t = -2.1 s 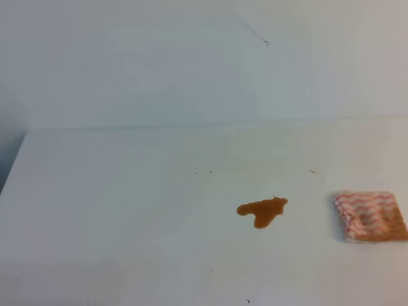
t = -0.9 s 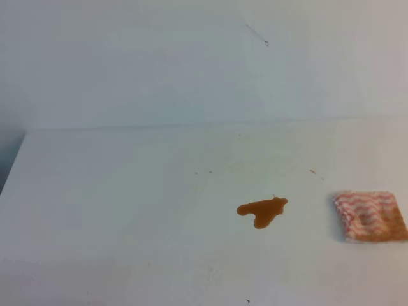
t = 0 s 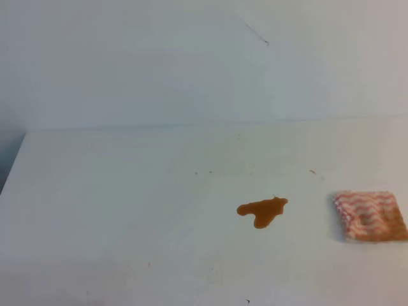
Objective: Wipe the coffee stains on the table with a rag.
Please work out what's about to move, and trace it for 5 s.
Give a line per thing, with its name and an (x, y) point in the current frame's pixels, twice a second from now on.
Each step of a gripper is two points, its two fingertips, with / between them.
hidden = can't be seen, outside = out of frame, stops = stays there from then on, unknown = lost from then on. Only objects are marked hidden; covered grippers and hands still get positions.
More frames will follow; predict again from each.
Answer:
pink striped rag: (370, 217) (370, 217) (370, 217) (370, 217) (370, 217) (370, 217) (370, 217) (370, 217) (370, 217) (355, 197) (337, 172)
black robot gripper: outside outside outside outside outside outside outside outside (351, 226)/(339, 209) (343, 207)/(329, 191) (335, 179)/(318, 162)

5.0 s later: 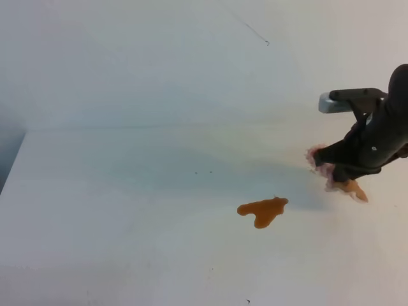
pink striped rag: (337, 172) (302, 188) (266, 203) (237, 207) (218, 196) (204, 208) (207, 217) (240, 208) (297, 195) (335, 192) (323, 205)
black robot gripper: (335, 179)/(318, 162) (299, 196)/(282, 180) (262, 213)/(246, 199) (233, 217)/(218, 201) (215, 201)/(202, 180) (201, 216)/(188, 194) (204, 226)/(190, 204) (237, 216)/(221, 195) (294, 205)/(278, 186) (334, 195)/(322, 176) (328, 180)/(325, 163)

